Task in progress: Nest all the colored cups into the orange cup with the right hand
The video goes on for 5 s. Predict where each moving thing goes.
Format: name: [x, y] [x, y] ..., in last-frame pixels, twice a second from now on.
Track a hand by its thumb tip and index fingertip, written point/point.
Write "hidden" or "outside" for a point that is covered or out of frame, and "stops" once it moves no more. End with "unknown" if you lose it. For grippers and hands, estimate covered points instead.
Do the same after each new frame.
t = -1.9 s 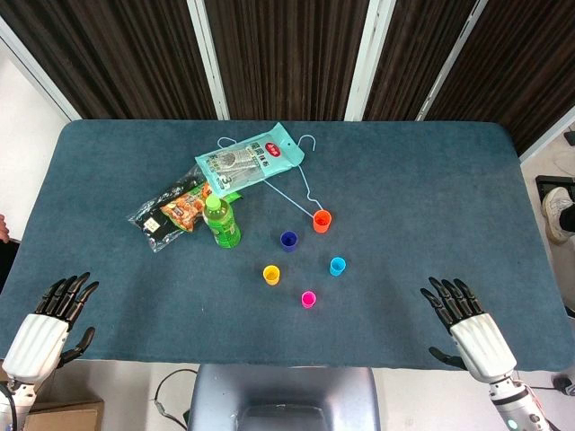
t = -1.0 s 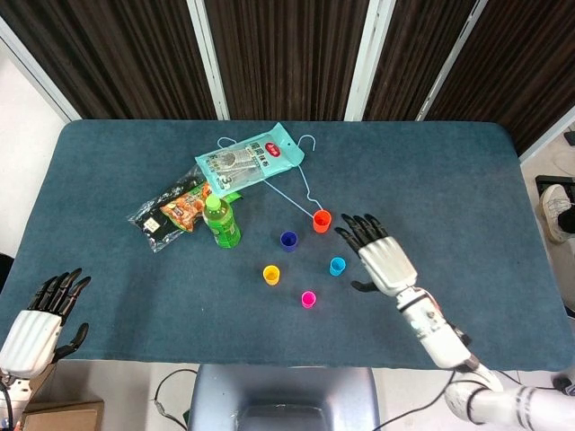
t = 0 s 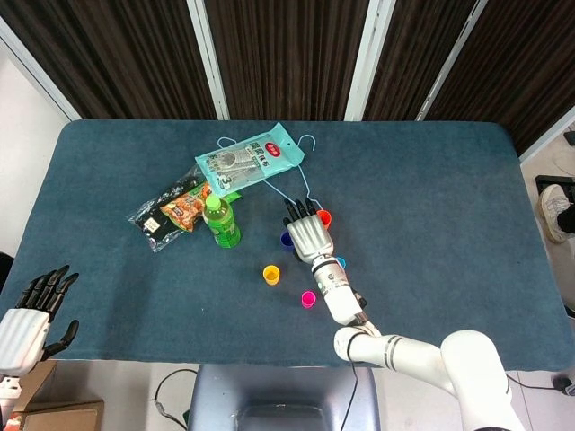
dark purple cup: [288, 241] [296, 235] [326, 202] [323, 213] hidden [322, 219] [322, 219] [322, 219] hidden [322, 219] hidden
yellow cup: [271, 275] [271, 275] [271, 275] [271, 275] [271, 275] [271, 275] [271, 275] [271, 272] [309, 213] [325, 212] [322, 218]
right robot hand: [295, 252]/[285, 220] [297, 244]/[291, 216] [325, 211]/[326, 184] [324, 221]/[323, 194] [311, 236]/[304, 198] [294, 268]/[281, 234] [280, 285]/[268, 259] [273, 280]/[267, 256] [309, 222]/[309, 198] [324, 220]/[325, 196] [323, 225]/[321, 192]

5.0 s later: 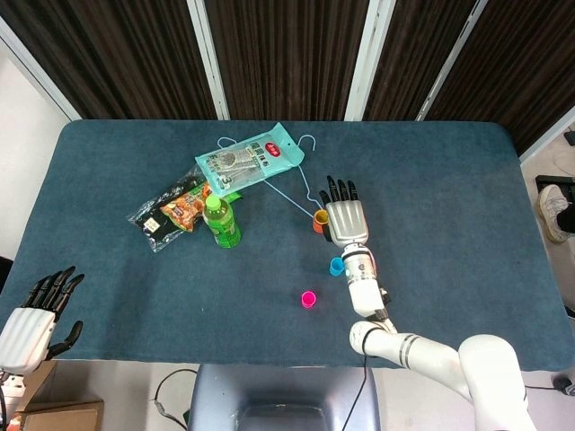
light blue cup: [337, 266] [337, 266] [337, 266] [337, 266] [334, 230] [330, 210] [324, 216] hidden [322, 218] stops
pink cup: [308, 299] [308, 299] [308, 299] [308, 299] [308, 299] [308, 299] [308, 299] [308, 299] [308, 299] [308, 299] [307, 287]
right robot hand: [323, 225]/[321, 192] [326, 260]/[314, 223] [349, 277]/[336, 248] [341, 274]/[333, 252] [335, 239]/[333, 218] [330, 219]/[329, 195] [325, 227]/[322, 188] [309, 254]/[298, 211] [317, 295]/[302, 261] [315, 309]/[302, 284] [310, 295]/[303, 274]

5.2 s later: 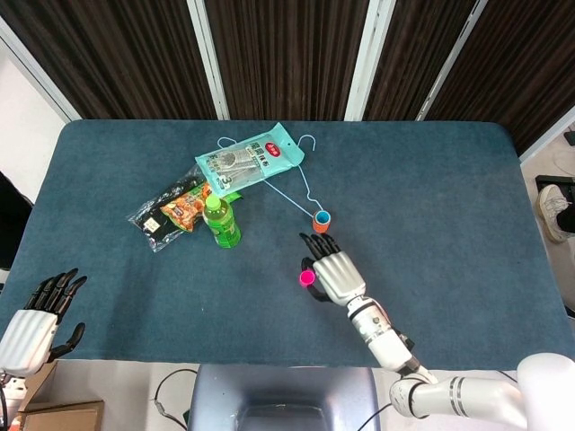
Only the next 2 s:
pink cup: [306, 278] [322, 219] stops
right robot hand: [308, 286]/[304, 266] [322, 227]/[321, 206] [324, 222]/[324, 199] [352, 247]/[352, 215] [420, 302]/[420, 254]

